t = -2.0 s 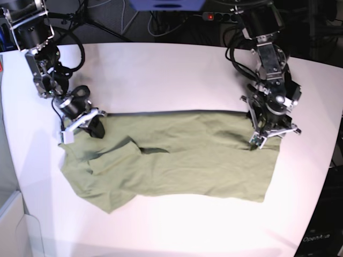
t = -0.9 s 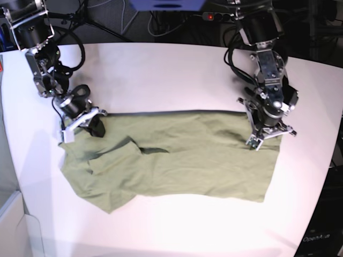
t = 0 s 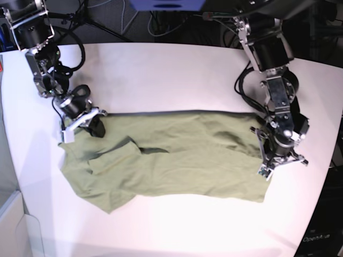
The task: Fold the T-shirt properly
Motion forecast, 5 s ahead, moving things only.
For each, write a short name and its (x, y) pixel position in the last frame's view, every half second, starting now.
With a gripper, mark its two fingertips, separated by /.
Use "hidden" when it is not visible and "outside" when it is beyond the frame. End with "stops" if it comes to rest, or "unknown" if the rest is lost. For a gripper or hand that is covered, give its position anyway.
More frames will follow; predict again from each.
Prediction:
robot's left gripper: (273, 161)/(272, 160) (273, 169)/(272, 168) (286, 165)/(269, 153) (285, 157)/(268, 145) (285, 172)/(268, 161) (306, 180)/(289, 170) (295, 143)/(278, 133) (294, 141)/(275, 132) (288, 138)/(270, 130) (291, 145)/(273, 137) (278, 140)/(268, 135)
robot's right gripper: (103, 139)/(102, 139) (103, 139)/(102, 139) (102, 139)/(100, 139) (101, 139)/(99, 139) (101, 139)/(99, 139) (99, 139)/(98, 139) (90, 141)/(88, 141) (82, 141)/(78, 140) (79, 139)/(75, 138) (78, 138)/(75, 138) (75, 136)/(74, 136)

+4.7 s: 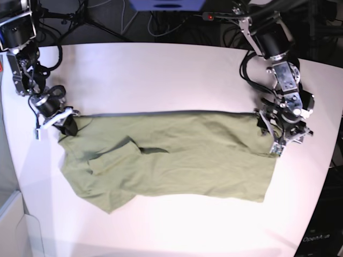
olive green T-shirt: (168, 157) (168, 157) (168, 156) (170, 150) (175, 138) (177, 133) (178, 132) (177, 130) (176, 127) (176, 117) (178, 109)
robot's left gripper: (286, 143)/(268, 135) (274, 138)/(273, 137) (277, 135)/(275, 135) (281, 127)/(280, 127) (284, 115)/(283, 114) (285, 100)/(284, 100) (286, 100)/(284, 100) (285, 100)/(284, 100) (286, 100)/(284, 100) (285, 88)/(284, 87) (288, 75)/(287, 75)
robot's right gripper: (76, 138)/(72, 137) (75, 136)/(74, 136) (75, 132)/(75, 132) (76, 123)/(75, 123) (78, 106)/(78, 106) (67, 88)/(66, 88) (73, 101)/(72, 101) (73, 113)/(73, 113) (71, 96)/(70, 96) (69, 81)/(68, 81) (72, 74)/(72, 74)

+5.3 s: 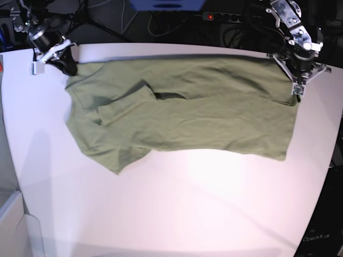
robot's left gripper: (295, 80)/(294, 80) (299, 87)/(298, 86) (308, 98)/(306, 98) (327, 125)/(307, 125) (324, 127)/(304, 126) (328, 133)/(308, 132) (327, 133)/(308, 132) (327, 133)/(308, 131) (327, 133)/(307, 132) (331, 145)/(311, 144) (314, 147)/(289, 145)
robot's right gripper: (73, 75)/(73, 75) (67, 76)/(67, 76) (71, 101)/(65, 103) (80, 164)/(69, 167) (99, 157)/(88, 162) (107, 160)/(95, 165) (105, 163)/(93, 167) (103, 165)/(90, 170) (108, 160)/(101, 163) (106, 158)/(106, 159) (106, 156)/(105, 157)

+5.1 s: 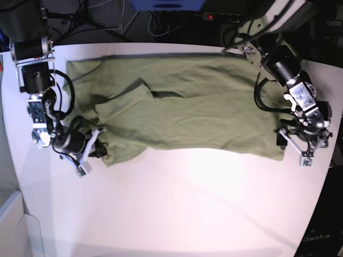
olive green T-shirt: (177, 104) (177, 104) (178, 105) (185, 107) (185, 106) (187, 104) (189, 95) (191, 85) (192, 79) stops
robot's left gripper: (310, 148)/(286, 145) (294, 155)/(270, 153) (285, 155)/(262, 154) (274, 155)/(273, 155) (275, 150)/(273, 150) (281, 146)/(279, 146) (300, 135)/(298, 135) (309, 120)/(307, 120) (306, 91)/(305, 91) (305, 87)/(303, 87) (296, 81)/(293, 81)
robot's right gripper: (106, 156)/(105, 157) (106, 156)/(105, 157) (106, 156)/(105, 157) (106, 156)/(105, 156) (106, 154)/(105, 155) (112, 149)/(111, 150) (102, 128)/(101, 129) (105, 105)/(104, 106) (107, 93)/(107, 94) (112, 94)/(111, 95) (111, 98)/(110, 99)

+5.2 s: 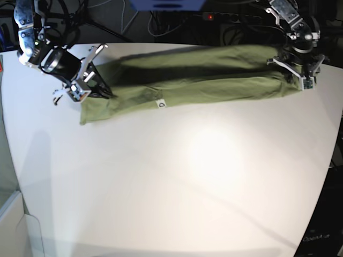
olive green T-shirt: (191, 78) (191, 81) (192, 84) stops
robot's left gripper: (299, 81)/(286, 81) (288, 105)/(282, 105) (291, 107)/(285, 107) (301, 107)/(295, 107) (301, 106)/(295, 106) (301, 103)/(295, 103) (301, 103)/(295, 103) (301, 103)/(295, 103) (301, 103)/(295, 103) (300, 103)/(294, 103) (305, 105)/(299, 105)
robot's right gripper: (111, 98)/(110, 99) (110, 101)/(109, 102) (108, 105)/(107, 106) (107, 95)/(107, 96) (110, 83)/(109, 83) (121, 68)/(113, 74) (109, 72)/(106, 74) (89, 94)/(86, 96) (104, 88)/(101, 90) (115, 67)/(113, 69) (104, 65)/(102, 67)

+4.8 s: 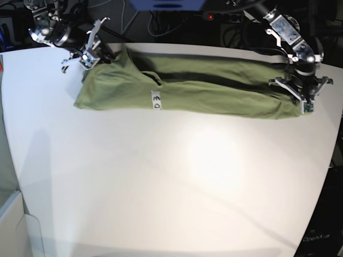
olive green T-shirt: (190, 84) (192, 85) (192, 85) (193, 84) (193, 82) (194, 83) (196, 86) stops
robot's left gripper: (301, 103)/(295, 103) (307, 106)/(301, 106) (306, 106)/(300, 106) (306, 106)/(300, 106) (306, 107)/(300, 106) (306, 106)/(300, 106) (312, 106)/(302, 106) (328, 97)/(313, 98) (330, 95)/(317, 98) (335, 94)/(311, 99) (328, 101)/(305, 103)
robot's right gripper: (114, 61)/(111, 64) (91, 79)/(88, 82) (118, 87)/(115, 90) (139, 68)/(136, 70) (128, 74)/(125, 77) (112, 88)/(110, 90) (112, 92)/(109, 94) stops

